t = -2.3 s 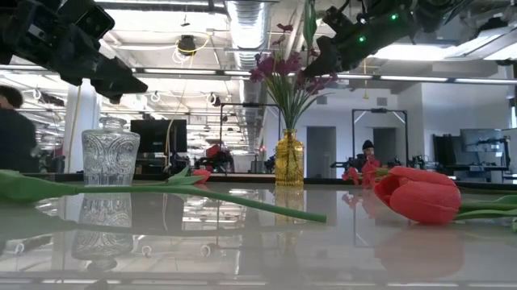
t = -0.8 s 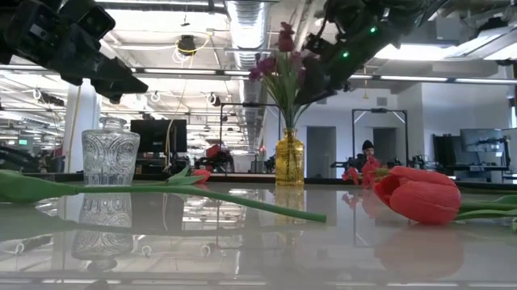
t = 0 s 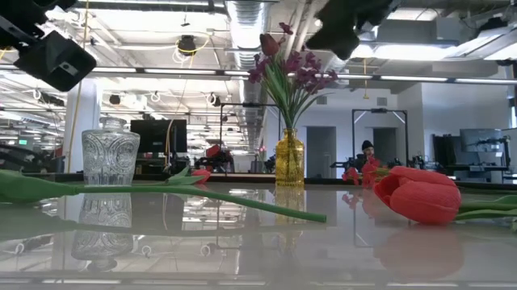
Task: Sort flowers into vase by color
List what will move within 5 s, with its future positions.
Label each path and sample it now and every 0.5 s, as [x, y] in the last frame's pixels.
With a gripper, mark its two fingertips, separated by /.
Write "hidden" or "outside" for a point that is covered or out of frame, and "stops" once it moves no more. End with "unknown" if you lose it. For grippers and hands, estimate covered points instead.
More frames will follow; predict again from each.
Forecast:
dark pink tulip: [105, 192] [105, 192] [105, 192] [180, 139] [265, 79] [314, 40] [309, 38] [297, 46] [289, 58] [284, 69] [285, 79]
robot's left gripper: [43, 71]/outside [64, 113]/[8, 95] [61, 108]/[1, 86] [66, 103]/[7, 82] [74, 104]/[18, 85] [153, 73]/[125, 65] [183, 86]/[168, 80] [187, 91]/[176, 85] [187, 91]/[176, 85] [185, 94]/[174, 88] [182, 98]/[172, 92]
robot's right gripper: [319, 19]/[308, 47] [218, 42]/[216, 76] [106, 155]/[132, 171] [122, 212]/[127, 212] [229, 89]/[229, 89] [299, 7]/[299, 7] [312, 26]/[312, 27] [292, 57]/[292, 57] [290, 58]/[290, 59] [284, 76]/[284, 76] [287, 88]/[287, 89]

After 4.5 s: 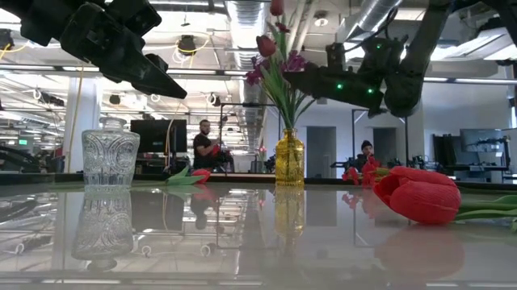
dark pink tulip: [280, 104] [281, 104] [283, 103] [293, 100] [307, 97] [312, 97] [312, 97] [312, 97] [309, 97] [334, 98] [326, 99]
dark pink tulip: [284, 68] [285, 79] [284, 84] [301, 81] [324, 79] [333, 84] [340, 87] [347, 86] [354, 93] [361, 77] [365, 118]
yellow glass vase: [289, 159] [292, 159] [292, 159] [298, 159] [308, 158] [311, 158] [311, 158] [311, 158] [307, 158] stops
purple flower bunch: [287, 97] [288, 97] [287, 98] [293, 97] [302, 95] [304, 94] [304, 94] [304, 94] [301, 93] [315, 87] [307, 88]
red flower bunch: [396, 176] [396, 176] [396, 176] [396, 176] [396, 176] [396, 176] [396, 176] [396, 176] [398, 175] [412, 133] [404, 122]
robot's left gripper: [185, 94]/[174, 88] [182, 98]/[172, 92] [182, 99]/[172, 92] [182, 99]/[172, 92] [182, 98]/[172, 92] [181, 98]/[170, 91] [181, 99]/[170, 91] [172, 108]/[159, 101] [163, 109]/[146, 98] [159, 109]/[141, 96] [160, 108]/[142, 95]
robot's right gripper: [284, 76]/[284, 76] [286, 87]/[287, 88] [284, 96]/[286, 98] [288, 103]/[292, 105] [321, 96]/[326, 97] [342, 114]/[345, 114] [392, 142]/[397, 142] [434, 179]/[441, 176] [450, 199]/[454, 196] [424, 144]/[425, 143] [397, 118]/[398, 119]

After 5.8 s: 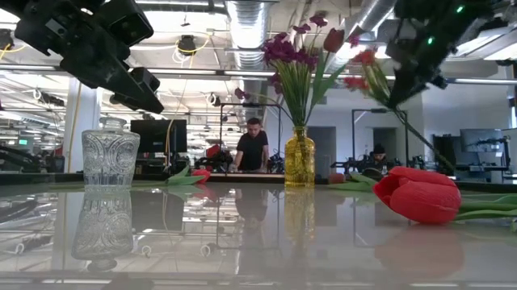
dark pink tulip: [372, 184] [372, 184] [372, 184] [372, 184] [372, 184] [372, 184] [372, 184] [372, 184] [372, 175] [373, 152] [367, 128]
red flower bunch: [392, 105] [368, 10] hidden [179, 20] [165, 17] [144, 11] [133, 16] [137, 31] [142, 45] [146, 56] [149, 63]
robot's left gripper: [161, 109]/[143, 96] [176, 87]/[159, 73] [199, 25]/[181, 4] [199, 21]/[181, 1] [190, 6]/[189, 6] [161, 16]/[161, 16] [144, 38]/[144, 38] [144, 60]/[144, 60] [144, 66]/[141, 62] [143, 56]/[134, 44] [135, 44]/[126, 31]
robot's right gripper: [388, 107]/[389, 107] outside outside outside outside [270, 46]/[272, 61] [337, 124]/[346, 127] [362, 151]/[376, 152] [384, 198]/[397, 194] [385, 177]/[386, 176] [371, 129]/[371, 129]

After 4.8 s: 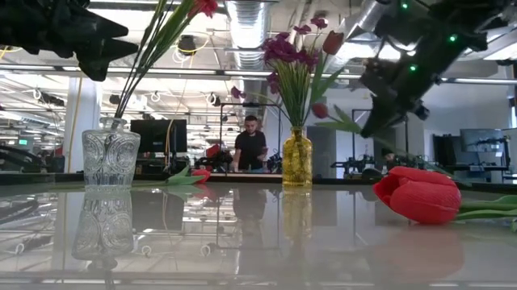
dark pink tulip: [373, 139] [357, 112] [340, 85] [333, 68] [325, 62] [317, 57] [310, 53] [308, 63] [306, 72] [306, 79] [306, 81]
robot's right gripper: [363, 137]/[363, 137] [343, 72]/[343, 72] [332, 66]/[332, 66] [335, 60]/[335, 60] [319, 53]/[319, 53] [311, 51]/[311, 51] [309, 51]/[309, 51] [305, 61]/[305, 61] [301, 76]/[301, 76] [297, 86]/[297, 86] [295, 91]/[297, 91]

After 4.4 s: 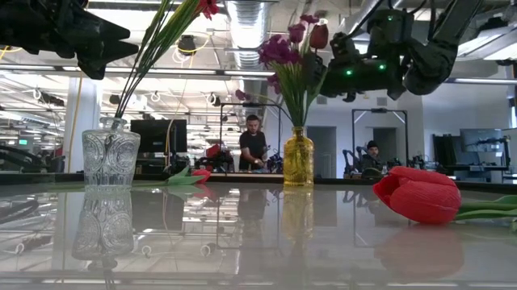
dark pink tulip: [306, 78] [306, 80] [311, 84] [320, 91] stops
robot's left gripper: [136, 48]/[129, 36] [136, 50]/[128, 38] [136, 50]/[128, 38] [136, 50]/[128, 38] [136, 51]/[128, 38] [106, 27]/[88, 8] [11, 41]/outside outside outside outside outside
robot's right gripper: [297, 85]/[298, 85] [296, 92]/[297, 92] [305, 83]/[310, 85] [326, 93]/[332, 97] [368, 91]/[370, 94] [384, 69]/[381, 77] [389, 47]/[384, 62] [382, 26]/[380, 42] [378, 28]/[376, 44] [377, 43]/[375, 57] [383, 38]/[379, 52]

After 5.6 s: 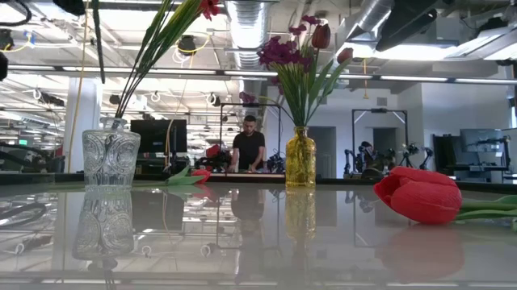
red flower bunch: [95, 8] [107, 16] [111, 24] [111, 36] [126, 55] [126, 55] [129, 59] stops
red tulip: [460, 201] [460, 201] [460, 201] [460, 201] [460, 201] [460, 201] [462, 201] [434, 172] [276, 45] [136, 16] [126, 16]
robot's left gripper: outside outside outside [121, 11]/[121, 11] [130, 50]/[129, 46] [132, 53]/[130, 45] [112, 54]/[105, 42] [83, 35]/[66, 16] outside outside outside
robot's right gripper: [384, 37]/[379, 51] [384, 37]/[379, 51] [383, 36]/[379, 51] [400, 35]/[389, 53] [452, 117]/[423, 130] outside/[486, 152] outside outside [244, 13]/[244, 13] outside outside

